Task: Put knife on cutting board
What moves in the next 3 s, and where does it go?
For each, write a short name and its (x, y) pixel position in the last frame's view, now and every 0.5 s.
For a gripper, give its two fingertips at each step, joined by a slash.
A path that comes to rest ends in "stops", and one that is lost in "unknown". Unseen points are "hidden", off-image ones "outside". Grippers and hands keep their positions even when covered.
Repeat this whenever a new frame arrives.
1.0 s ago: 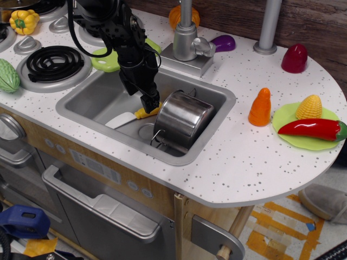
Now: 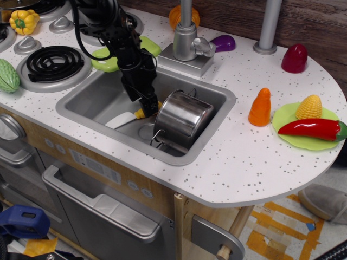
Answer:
toy knife with yellow handle and white blade: (133, 116) (132, 115) (131, 114) (129, 110) (128, 89) (127, 58) (121, 45)
black robot gripper: (150, 115)/(134, 100) (149, 116)/(136, 104) (146, 118)/(138, 109) (145, 113)/(139, 106) (146, 92)/(140, 84) (144, 62)/(138, 55) (137, 50)/(131, 43)

